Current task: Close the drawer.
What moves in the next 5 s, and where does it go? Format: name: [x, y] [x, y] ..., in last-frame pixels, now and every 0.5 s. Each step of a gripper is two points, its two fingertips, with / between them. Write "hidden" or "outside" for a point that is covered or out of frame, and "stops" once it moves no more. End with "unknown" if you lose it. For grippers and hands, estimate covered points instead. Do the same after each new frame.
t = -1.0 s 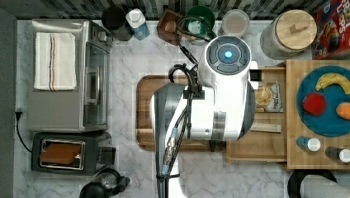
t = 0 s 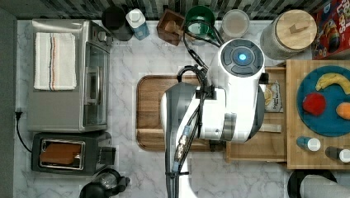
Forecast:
wooden drawer with black handle: [255, 114] [255, 114] [255, 114] [255, 114] [255, 114] [255, 114] [259, 114] [268, 114] [280, 114] [293, 114] [305, 114]
bag of potato chips: [258, 98] [258, 98] [258, 98] [258, 98] [258, 98] [258, 98] [262, 98] [271, 98] [278, 98] hidden hidden
pale wrapped bar: [266, 127] [266, 127] [266, 127] [266, 127] [266, 127] [266, 127] [269, 127] [279, 127] [285, 127] hidden hidden
gripper: [221, 98]/[209, 88] [215, 100]/[192, 85] [191, 107]/[175, 103] [183, 116]/[178, 117] [190, 114]/[185, 114] [201, 113]/[197, 113] [216, 110]/[212, 110] [226, 109]/[222, 110] [239, 108]/[234, 109] [255, 106]/[251, 107] [271, 102]/[266, 102]

